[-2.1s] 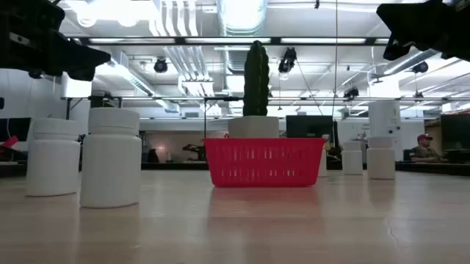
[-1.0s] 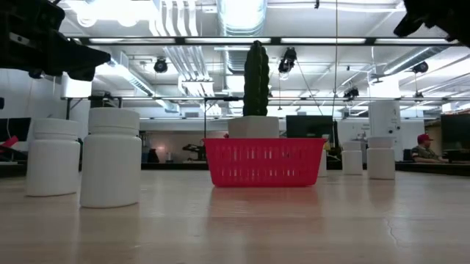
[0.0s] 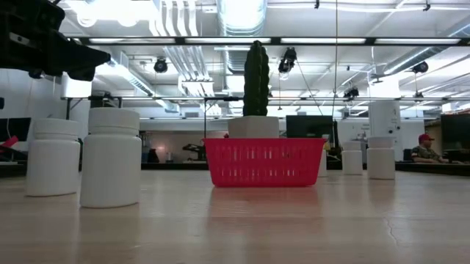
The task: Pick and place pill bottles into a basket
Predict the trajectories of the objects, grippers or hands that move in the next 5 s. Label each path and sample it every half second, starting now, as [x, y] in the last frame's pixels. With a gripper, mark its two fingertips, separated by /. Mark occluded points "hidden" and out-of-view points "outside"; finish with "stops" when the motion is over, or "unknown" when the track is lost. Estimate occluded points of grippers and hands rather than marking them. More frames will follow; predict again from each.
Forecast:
robot's right gripper: outside outside outside outside outside [345, 33]/[345, 33] [351, 58]/[351, 58] [366, 85]/[366, 85] [373, 102]/[373, 102] [363, 97]/[363, 97] [370, 98]/[365, 100]

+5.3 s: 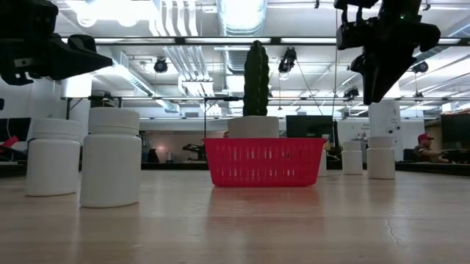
robot's right gripper: [375, 102]/[368, 105] [378, 105]/[368, 107] [381, 122]/[369, 123] [375, 126]/[364, 126] [375, 129]/[363, 128] [376, 141]/[364, 139] [374, 143]/[363, 139] [376, 143]/[365, 140] [377, 143]/[366, 141] [377, 143]/[367, 142] [388, 163]/[376, 160]

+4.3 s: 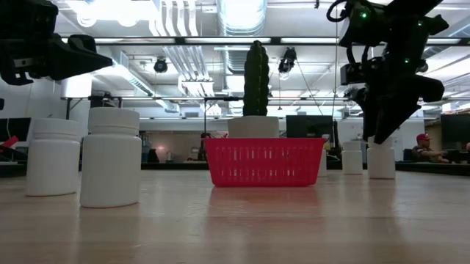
white pill bottle: [381, 158] [382, 158] [383, 158] [383, 158] [378, 148] [352, 100] [340, 86] [324, 81] [299, 78] [292, 96] [290, 106]
robot's right gripper: [377, 143]/[366, 141] [382, 154]/[372, 152] [388, 163]/[376, 160] [386, 161]/[375, 159] [380, 156]/[372, 154] [365, 98]/[359, 103] [329, 70]/[323, 79] [306, 60]/[301, 70] [296, 74]/[291, 82] [292, 99]/[286, 103] [291, 107]/[284, 110]

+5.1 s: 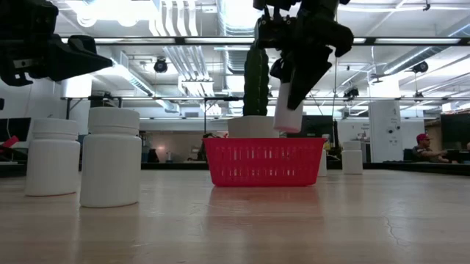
white pill bottle: [289, 108] [290, 125] [290, 141] [292, 148] [294, 149] [293, 153] [292, 157] stops
red plastic basket: [264, 161] [264, 161] [264, 161] [268, 161] [272, 161] stops
robot's right gripper: [290, 109]/[284, 111] [290, 119]/[283, 121] [289, 149]/[281, 148] [293, 149]/[286, 148] [296, 151]/[287, 148] [295, 150]/[287, 148] [296, 151]/[287, 148] [294, 138]/[285, 136] [298, 125]/[288, 125] [299, 100]/[289, 102] [303, 95]/[294, 97]

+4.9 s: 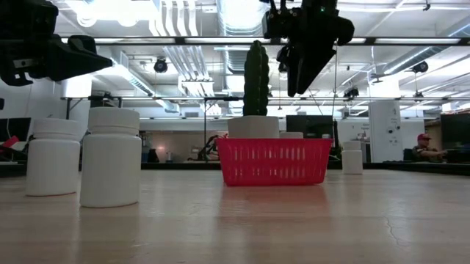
white pill bottle: hidden hidden hidden hidden hidden hidden hidden [317, 142] [314, 121] [308, 87] [304, 92]
robot's right gripper: [300, 93]/[292, 96] [304, 98]/[297, 101] [310, 100]/[299, 105] [321, 119]/[308, 120] [316, 126]/[304, 127] [319, 145]/[306, 144] [321, 155]/[309, 153] [317, 150]/[312, 149] [308, 105]/[303, 107] [309, 76]/[300, 80] [306, 81]/[296, 85]

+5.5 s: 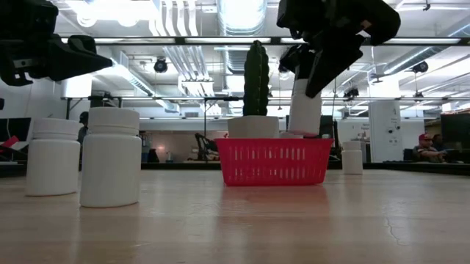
white pill bottle: [292, 157] [292, 157] [292, 157] [294, 157] [297, 157] [297, 157] [297, 157] [299, 157] stops
white pill bottle: [305, 108] [310, 121] [304, 131] [309, 154] [308, 155] [308, 155] [309, 155] [313, 155] [317, 155] stops
red plastic basket: [274, 161] [274, 161] [274, 161] [281, 161] [284, 161] stops
robot's right gripper: [307, 96]/[296, 100] [311, 110]/[300, 113] [305, 121]/[295, 123] [311, 145]/[300, 145] [309, 133]/[293, 134] [290, 122]/[277, 122] [287, 122]/[274, 122] [304, 130]/[291, 129] [284, 119]/[274, 116] [298, 113]/[293, 111] [329, 102]/[324, 102]

